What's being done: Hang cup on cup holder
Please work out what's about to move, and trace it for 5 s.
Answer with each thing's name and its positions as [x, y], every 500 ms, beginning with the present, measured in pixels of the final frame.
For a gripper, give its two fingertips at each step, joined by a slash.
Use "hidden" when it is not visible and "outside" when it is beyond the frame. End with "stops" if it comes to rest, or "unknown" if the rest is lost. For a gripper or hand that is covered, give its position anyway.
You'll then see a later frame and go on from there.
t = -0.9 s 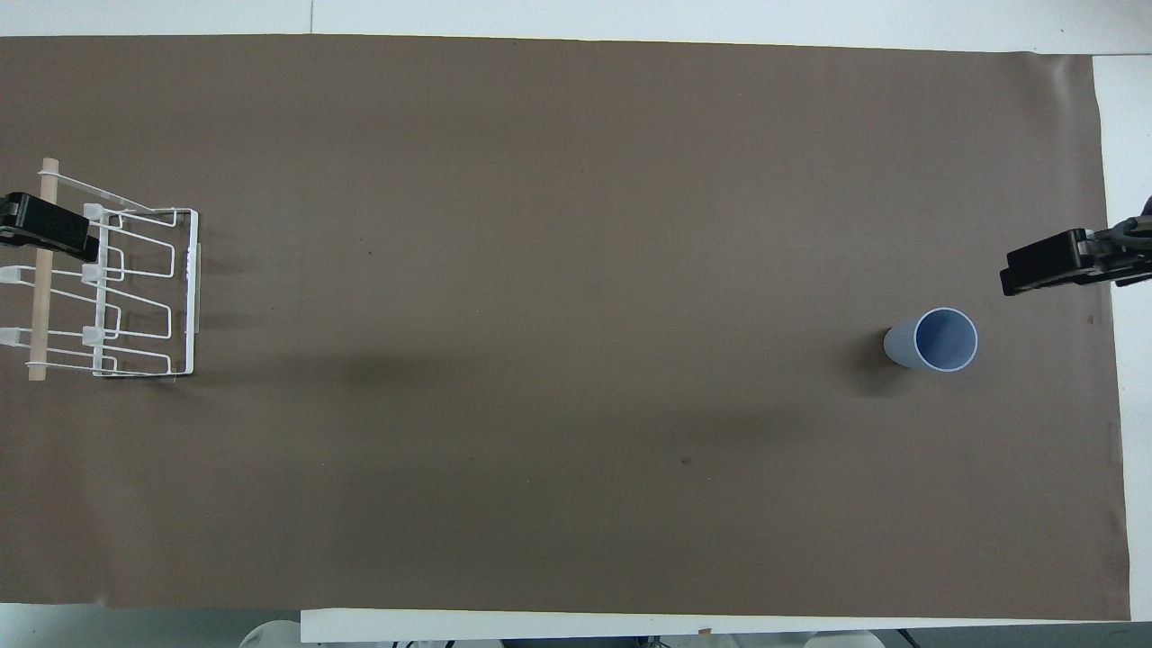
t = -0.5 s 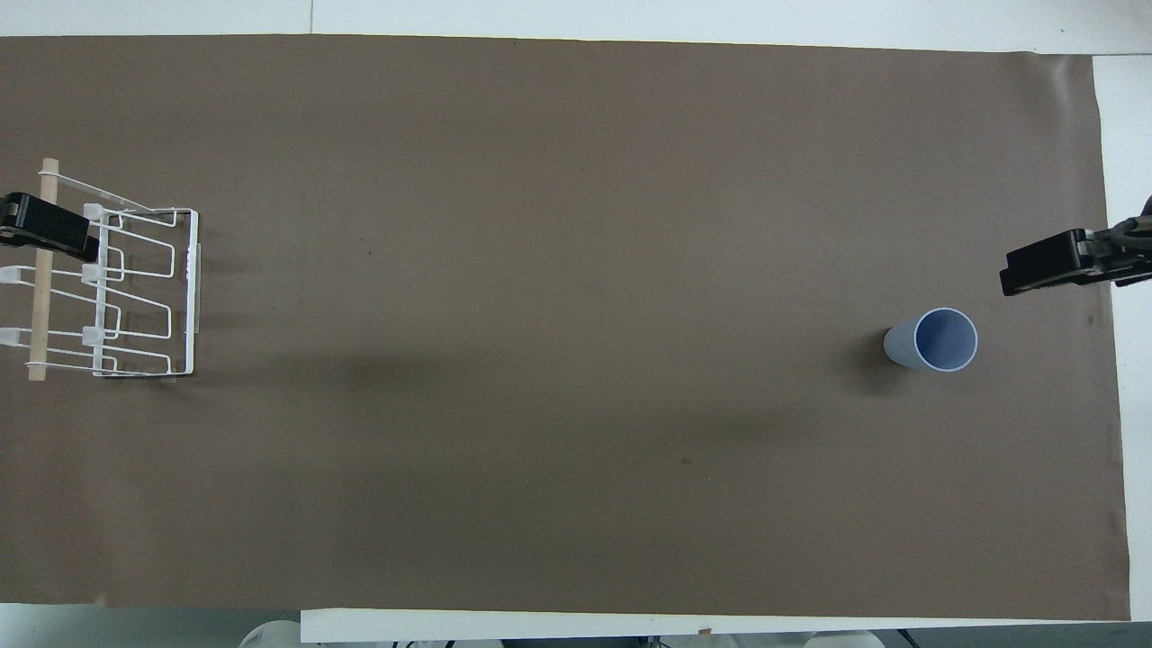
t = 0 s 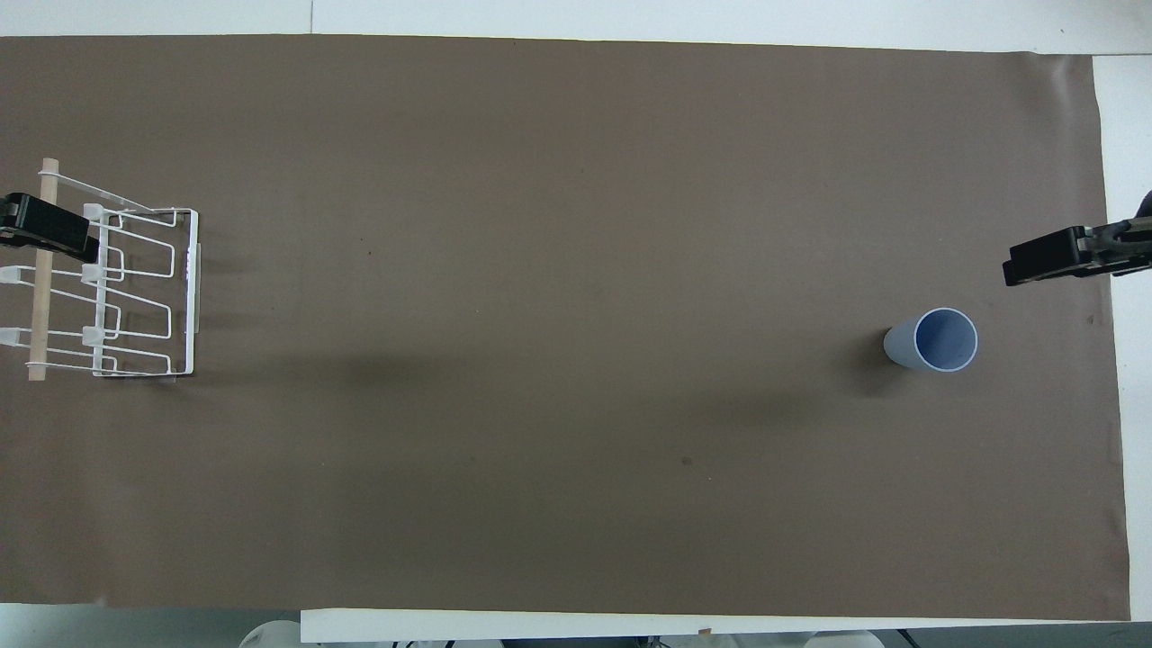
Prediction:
blue plastic cup: [931, 340] [931, 340] [931, 340] [931, 340] [913, 324] [742, 296] [545, 294] [441, 309] [408, 333] stops
robot's left gripper: [86, 251]/outside [89, 289]/outside [87, 302]/outside [89, 303]/outside [90, 302]/outside [136, 276]/[43, 317] [255, 237]/[219, 324] [329, 240]/[316, 334] [402, 271]/[382, 362] [430, 294]/[404, 369] [429, 295]/[405, 364]
robot's right gripper: [1111, 264]/[1011, 273] [1041, 301]/[968, 311] [1000, 321]/[935, 333] [971, 328]/[939, 336] [946, 326]/[943, 327] [755, 295]/[752, 295] [560, 298]/[557, 297] [457, 330]/[455, 329] [435, 348]/[432, 347] [438, 347]/[435, 346] [447, 346]/[429, 335]

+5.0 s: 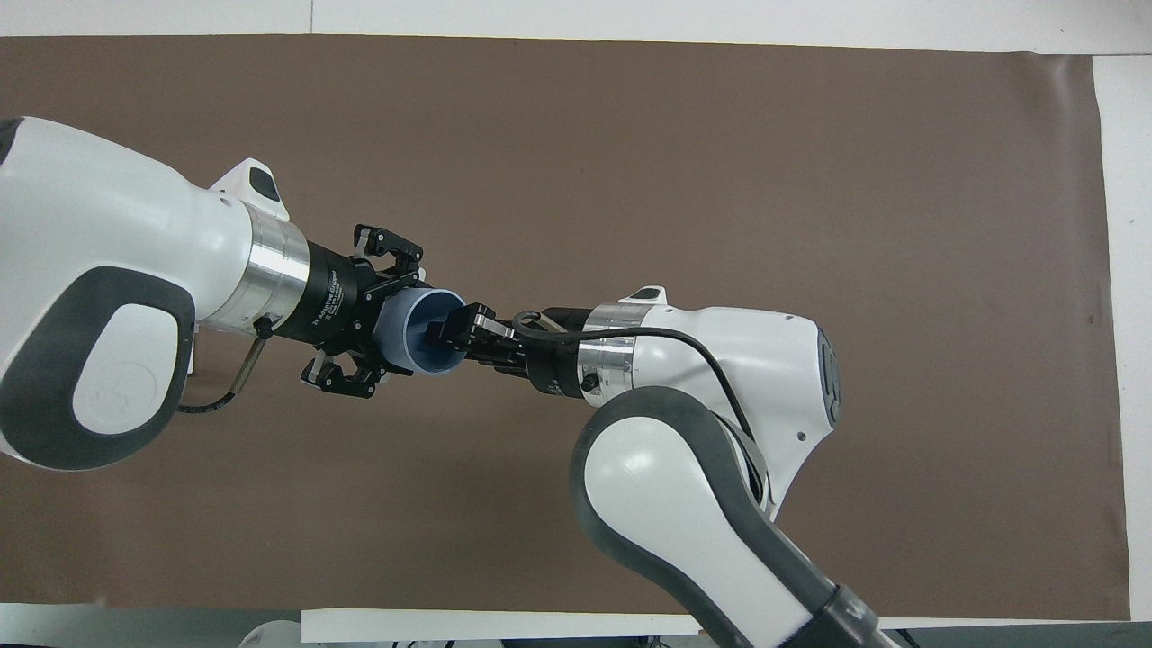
blue plastic cup: [407, 329] [287, 287] hidden [11, 140] [44, 164] [57, 182] [61, 188] [113, 211] hidden [128, 218] [128, 218]
robot's left gripper: [429, 295]/[405, 364] [310, 253]/[286, 320] [143, 191]/[96, 242] [21, 132]/outside [57, 147]/[26, 203] [58, 161]/[29, 217] [55, 170]/[27, 225] [68, 163]/[37, 229] [27, 138]/outside [3, 194]/outside [62, 243]/outside
robot's right gripper: [447, 346]/[429, 335] [574, 250]/[537, 198] [743, 221]/[718, 167] [954, 238]/[882, 222] outside/[1041, 255] [1114, 289]/[1007, 289] [1146, 298]/[1039, 300] stops

